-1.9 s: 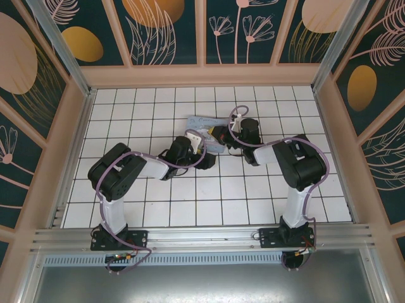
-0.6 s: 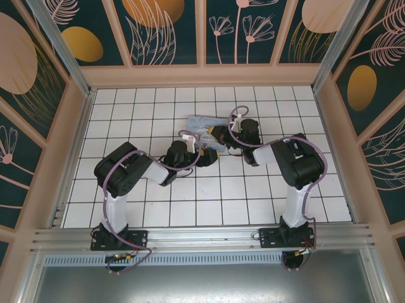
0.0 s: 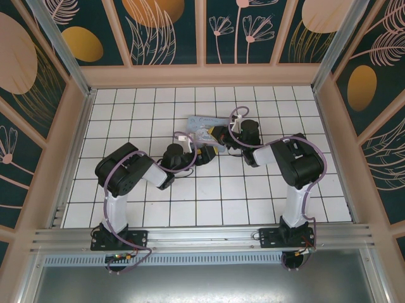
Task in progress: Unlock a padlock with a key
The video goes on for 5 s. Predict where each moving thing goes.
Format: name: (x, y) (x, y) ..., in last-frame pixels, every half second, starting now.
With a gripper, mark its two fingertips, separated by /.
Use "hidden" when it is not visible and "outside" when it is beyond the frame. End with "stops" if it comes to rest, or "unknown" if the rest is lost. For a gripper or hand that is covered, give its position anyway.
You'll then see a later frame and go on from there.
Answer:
light blue cartoon tin box: (208, 134) (208, 134) (208, 134) (208, 133) (208, 134) (209, 135) (210, 137) (211, 139) stops
small silver keys on a ring: hidden hidden hidden hidden hidden hidden (216, 157) (215, 160) (214, 164) (215, 166) (216, 166)
robot's left gripper: (208, 149)/(217, 147) (206, 150)/(214, 147) (206, 148)/(213, 146) (207, 148)/(211, 147) (210, 147)/(211, 146) (212, 149)/(214, 148) (212, 151)/(213, 150) (208, 155)/(209, 154) stops
robot's right gripper: (209, 129)/(209, 129) (209, 129)/(209, 129) (209, 129)/(209, 129) (209, 129)/(209, 130) (209, 130)/(209, 130) (216, 125)/(216, 125) (222, 146)/(222, 146) (220, 165)/(220, 165) (219, 167)/(219, 167) (218, 167)/(218, 167) (217, 164)/(217, 164)

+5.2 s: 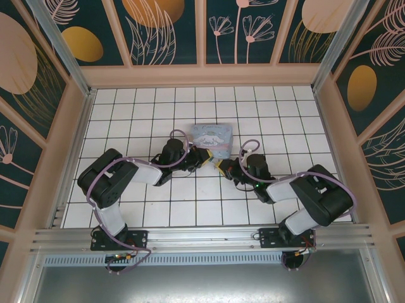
light blue cartoon tin box: (212, 141) (213, 141) (213, 141) (213, 141) (213, 140) (212, 140) (211, 139) (210, 138) (210, 137) (210, 135) (208, 133)
small blue padlock: (211, 158) (212, 158) (212, 158) (213, 158) (213, 158) (212, 157) (212, 157) (211, 157) (211, 154) (211, 152) (209, 150)
small silver keys on a ring: (216, 165) (216, 165) (216, 165) (217, 164) (218, 163) (217, 163) (216, 163) (215, 162) (216, 158) (216, 155) (213, 153)
robot's left gripper: (212, 154)/(212, 153) (212, 154)/(212, 153) (212, 154)/(213, 153) (212, 154)/(213, 153) (212, 154)/(213, 153) (212, 154)/(212, 153) (211, 153)/(212, 152) (211, 153)/(211, 151) (212, 148)/(212, 147) (211, 147)/(212, 145) (210, 145)/(210, 143)
robot's right gripper: (216, 162)/(216, 162) (217, 161)/(217, 161) (217, 160)/(217, 161) (217, 160)/(217, 160) (218, 159)/(218, 160) (217, 159)/(217, 159) (215, 159)/(215, 159) (215, 158)/(215, 158) (217, 153)/(217, 153) (216, 151)/(216, 151) (212, 148)/(212, 148)

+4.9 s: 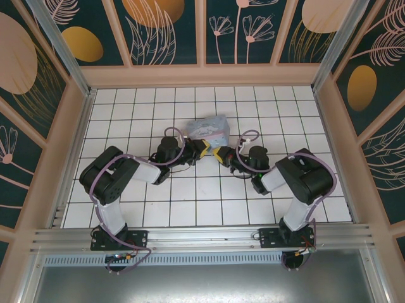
robot's right gripper: (213, 149)/(213, 149) (210, 147)/(210, 147) (209, 147)/(209, 149) (212, 149)/(216, 156) (215, 154)/(225, 155) (212, 160)/(223, 156) (212, 164)/(221, 160) (213, 158)/(220, 155) (212, 156)/(213, 156) (211, 157)/(211, 157) (213, 154)/(219, 152)

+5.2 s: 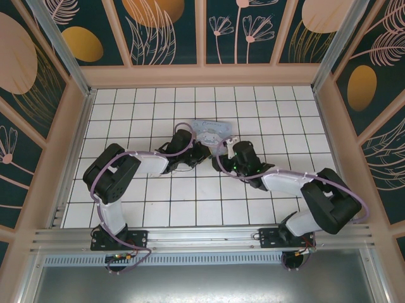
robot's right gripper: (212, 157)/(222, 152) (216, 162)/(226, 157) (214, 160)/(223, 155) (213, 156)/(218, 153) (213, 154)/(213, 154) (210, 157)/(214, 155) (215, 152)/(222, 149) (215, 158)/(223, 154) (213, 156)/(220, 152) (213, 153)/(216, 151) (214, 152)/(214, 152)

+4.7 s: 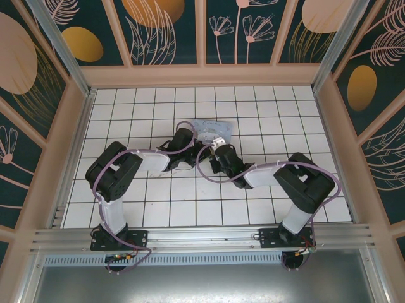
robot's left gripper: (211, 152)/(212, 151) (212, 152)/(213, 151) (212, 153)/(213, 152) (212, 152)/(213, 151) (212, 152)/(213, 150) (211, 151)/(213, 150) (210, 155)/(212, 154) (207, 159)/(213, 155) (199, 158)/(212, 147) (194, 140)/(211, 132) (179, 126)/(196, 117)
robot's right gripper: (214, 152)/(214, 152) (212, 154)/(217, 151) (211, 163)/(219, 159) (213, 160)/(219, 156) (213, 157)/(213, 157) (209, 159)/(211, 159) (213, 160)/(220, 159) (213, 159)/(219, 159) (219, 142)/(225, 144) (222, 146)/(228, 146) (211, 154)/(217, 154)

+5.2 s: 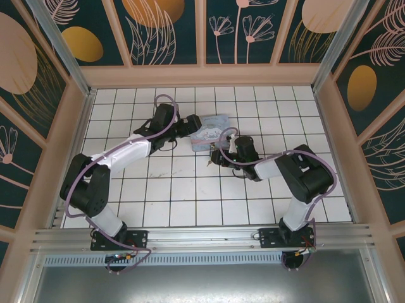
small blue padlock: (213, 152) (213, 152) (215, 152) (216, 153) (218, 154) (219, 153) (220, 151) (221, 150) (223, 147) (225, 143) (222, 145)
small silver keys on a ring: (209, 162) (209, 160) (211, 160) (212, 161) (213, 162) (213, 161) (215, 160) (216, 158) (217, 155) (221, 149) (219, 152)
robot's left gripper: (181, 128)/(198, 119) (182, 130)/(199, 122) (183, 130)/(200, 123) (179, 132)/(199, 127) (182, 137)/(203, 135) stops
robot's right gripper: (210, 153)/(216, 153) (211, 151)/(213, 151) (215, 152)/(215, 152) (216, 152)/(216, 152) (218, 154)/(218, 154) (220, 153)/(220, 153) (220, 151)/(220, 151) (222, 149)/(222, 149) (223, 147)/(223, 147) (228, 138)/(228, 138) (231, 143)/(231, 143)

